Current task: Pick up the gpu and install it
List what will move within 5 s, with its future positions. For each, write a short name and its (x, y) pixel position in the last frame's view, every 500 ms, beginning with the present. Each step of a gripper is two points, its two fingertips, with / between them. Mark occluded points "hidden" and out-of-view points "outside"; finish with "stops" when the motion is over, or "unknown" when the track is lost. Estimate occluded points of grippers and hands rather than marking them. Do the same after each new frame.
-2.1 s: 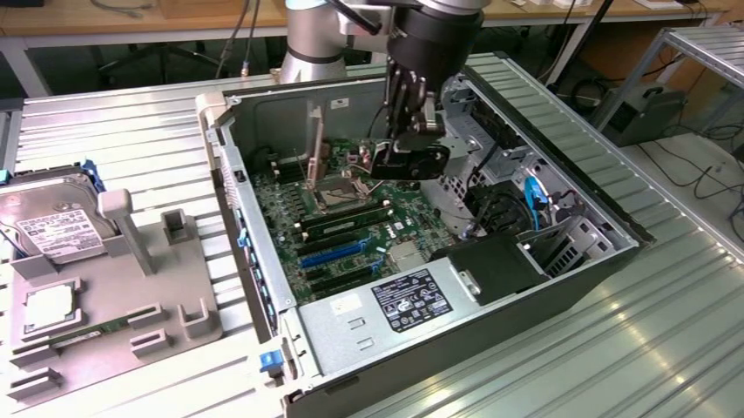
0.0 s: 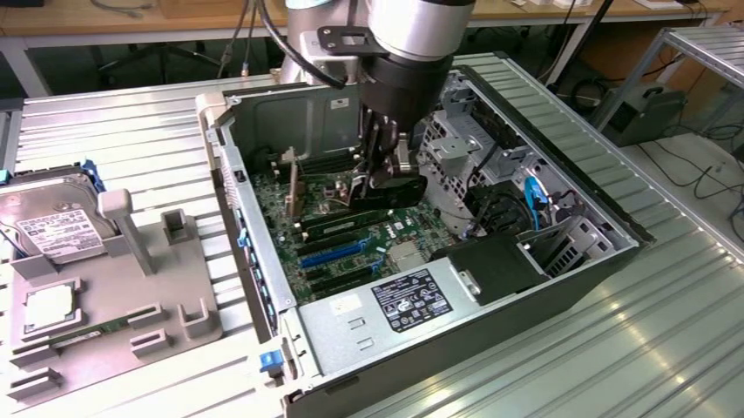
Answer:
graphics card with black fan: (360, 192) (359, 195) (357, 200) (353, 206) (348, 211) (345, 215) (343, 218) (341, 221) (339, 222) (335, 228) (332, 232)
gripper: (367, 184)/(370, 195) (366, 189)/(370, 200) (365, 193)/(370, 204) (361, 198)/(366, 209) (352, 203)/(358, 214) (351, 206)/(356, 217) (349, 210)/(355, 221) (348, 214)/(353, 224) (345, 216)/(351, 226) (342, 221)/(347, 231) (339, 225)/(344, 236)

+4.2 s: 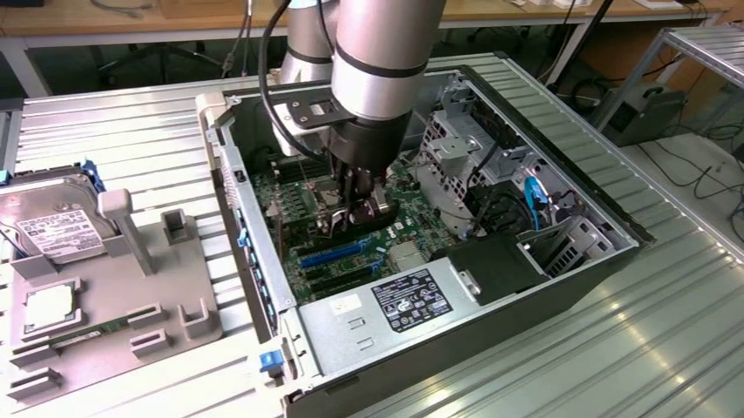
graphics card with black fan: (338, 223) (334, 231) (331, 233) (330, 235) (329, 237) (327, 238) stops
gripper: (344, 217)/(350, 228) (341, 223)/(346, 233) (338, 227)/(343, 237) (336, 230)/(341, 240) (335, 231)/(340, 242) (334, 232)/(339, 242) (333, 231)/(338, 241) (332, 232)/(337, 242) (327, 235)/(332, 245) stops

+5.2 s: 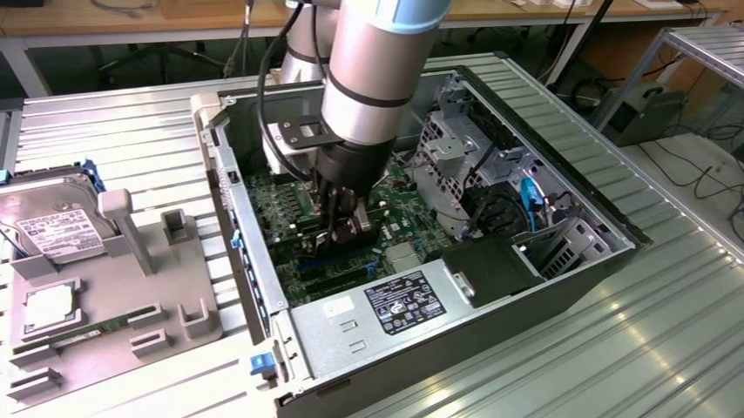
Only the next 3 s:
gripper: (326, 229)/(333, 244) (327, 219)/(334, 234) (328, 222)/(329, 223) stops

